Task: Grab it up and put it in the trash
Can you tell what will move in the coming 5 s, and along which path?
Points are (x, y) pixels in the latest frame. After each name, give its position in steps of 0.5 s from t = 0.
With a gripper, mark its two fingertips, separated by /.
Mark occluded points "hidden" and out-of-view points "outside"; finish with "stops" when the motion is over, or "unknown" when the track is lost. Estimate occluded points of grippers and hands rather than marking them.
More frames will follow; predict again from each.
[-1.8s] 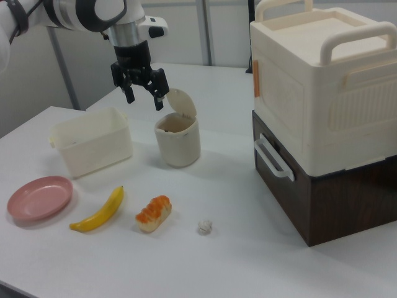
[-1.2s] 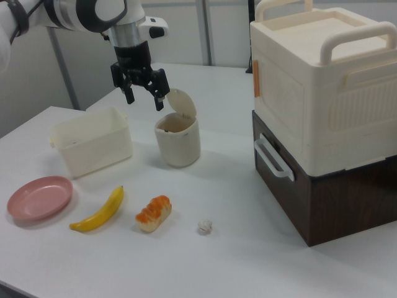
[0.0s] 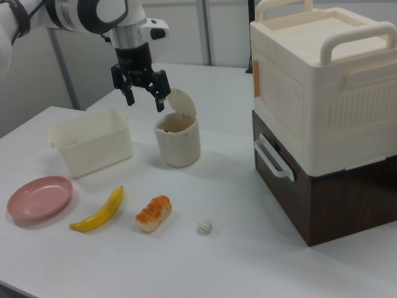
gripper: (161, 110)/(133, 104) (161, 110)/(134, 105) (161, 110)/(134, 105) (164, 114)/(136, 109) (170, 137)/(142, 130) (182, 158)/(154, 150) (197, 189)/(169, 179) (204, 210)/(177, 199) (213, 221)/(185, 209) (223, 241)/(195, 229) (226, 238)/(198, 226)

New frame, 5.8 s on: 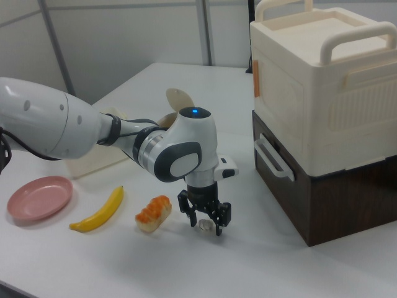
crumpled white paper ball: (206, 226) (206, 226) (202, 215) (195, 192) (187, 170) (175, 150) (172, 138) (173, 132) (175, 126) hidden hidden
gripper: (219, 234)/(195, 226) (216, 232)/(200, 227) (212, 230)/(203, 227) (210, 217)/(201, 215) (194, 175)/(185, 173) (185, 152)/(175, 152) (177, 140)/(167, 140) (176, 126)/(167, 127) (181, 126)/(172, 127) (183, 119)/(174, 120) (190, 116)/(165, 118)

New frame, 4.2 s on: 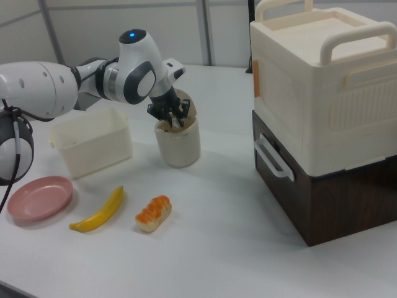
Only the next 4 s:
gripper: (182, 125)/(174, 125) (187, 117)/(169, 119) (190, 116)/(165, 118) (187, 118)/(161, 119) (184, 124)/(157, 123) (170, 118)/(143, 114) (169, 119)/(143, 113) (164, 110)/(137, 104) (158, 105)/(132, 99)

